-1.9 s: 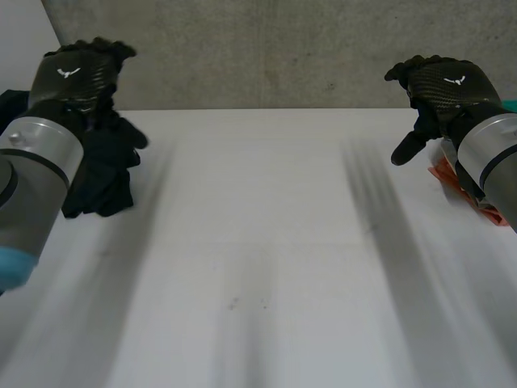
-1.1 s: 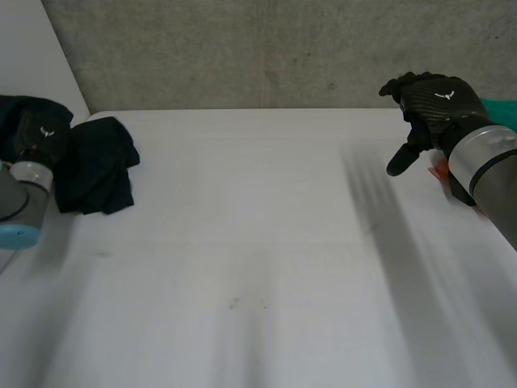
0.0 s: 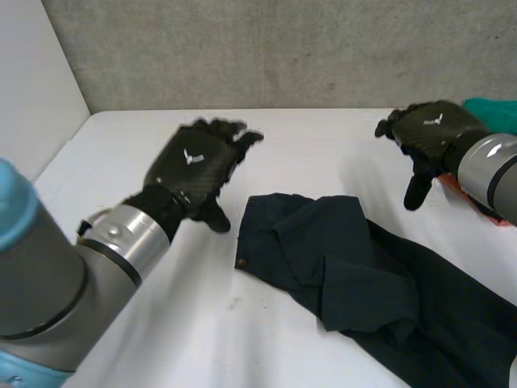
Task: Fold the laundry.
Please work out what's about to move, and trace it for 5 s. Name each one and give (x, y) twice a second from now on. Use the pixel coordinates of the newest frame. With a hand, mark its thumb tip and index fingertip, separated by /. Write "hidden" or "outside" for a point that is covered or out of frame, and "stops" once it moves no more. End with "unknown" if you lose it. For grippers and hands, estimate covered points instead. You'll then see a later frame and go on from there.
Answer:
dark navy shorts: (376, 287) (352, 268) (328, 248) (309, 234) (303, 245) (303, 245) (306, 242) (304, 242) (298, 198) (296, 118) (280, 162)
left robot hand: (225, 228)/(260, 136) (282, 225)/(328, 134) (340, 222)/(396, 132) (380, 218)/(454, 120) (170, 171)/(191, 82) (183, 246)/(195, 221) (198, 212)/(208, 191) (219, 198)/(233, 176) (209, 150)/(226, 124) (152, 40)/(164, 11) (166, 60)/(177, 6)
right robot hand: (410, 206)/(378, 133) (424, 210)/(395, 138) (437, 214)/(413, 143) (462, 207)/(448, 136) (346, 173)/(307, 100) (330, 252)/(297, 226) (337, 214)/(301, 166) (322, 196)/(291, 149) (346, 145)/(329, 121) (442, 36)/(429, 8) (392, 72)/(374, 25)

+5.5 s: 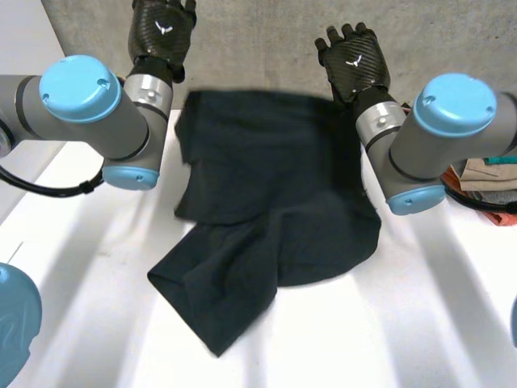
dark navy shorts: (265, 205) (263, 213) (261, 221) (258, 222) (255, 222) (254, 222) (257, 222) (269, 218) (272, 223) (270, 221) (284, 207)
left robot hand: (179, 79)/(191, 2) (193, 190)/(202, 131) (206, 301)/(214, 261) (197, 294)/(207, 260) (182, 263)/(194, 226) (180, 279)/(199, 221) (199, 324)/(212, 295) (183, 263)/(200, 233) (171, 239)/(181, 215) (171, 231)/(183, 207) (179, 183)/(191, 159)
right robot hand: (341, 109)/(319, 43) (350, 182)/(328, 127) (359, 255)/(336, 211) (364, 237)/(345, 206) (361, 228)/(344, 203) (362, 234)/(344, 210) (368, 241)/(348, 216) (388, 245)/(360, 220) (383, 263)/(351, 221) (375, 253)/(353, 230) (396, 191)/(378, 170)

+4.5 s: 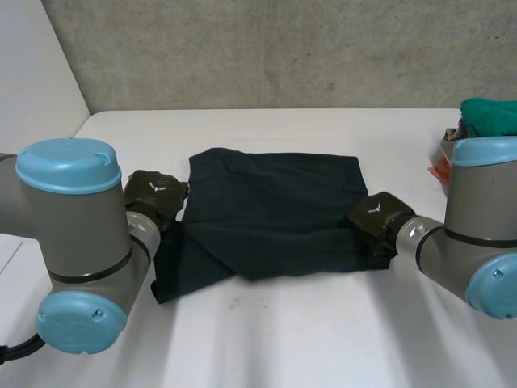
dark navy shorts: (270, 221) (284, 207) (293, 162) (283, 61) (282, 194) (300, 201) (309, 204) (307, 203) (336, 210) (334, 215) (298, 216)
left robot hand: (171, 231)/(183, 207) (179, 183)/(191, 159) (180, 116)/(191, 97) (164, 53)/(175, 46) (195, 239)/(208, 219) (225, 183)/(235, 162) (246, 150)/(258, 108) (235, 190)/(253, 119) (221, 213)/(240, 135) (221, 192)/(238, 113) (227, 161)/(244, 82)
right robot hand: (375, 253)/(353, 230) (396, 191)/(378, 170) (414, 142)/(398, 123) outside (380, 226)/(363, 202) (391, 199)/(376, 176) (395, 181)/(383, 145) (393, 223)/(382, 180) (434, 245)/(418, 212) (415, 218)/(397, 173) (337, 181)/(320, 109)

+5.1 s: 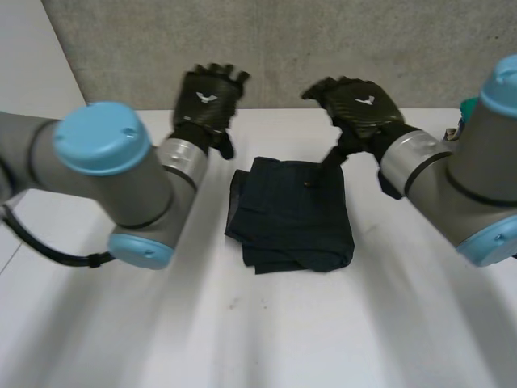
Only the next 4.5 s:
dark navy shorts: (291, 216) (291, 216) (291, 217) (288, 216) (331, 187) (405, 143) (480, 98) (512, 107) (496, 107) (493, 108)
left robot hand: (228, 155)/(245, 76) (251, 224)/(270, 171) (265, 186)/(297, 112) (278, 189)/(327, 107) (276, 200)/(333, 115) (265, 190)/(321, 102) (253, 181)/(309, 88) (254, 187)/(311, 92) (259, 188)/(317, 92) (245, 158)/(294, 49)
right robot hand: (322, 173)/(305, 96) (324, 227)/(308, 178) (330, 235)/(311, 172) (325, 248)/(308, 200) outside outside outside outside outside outside

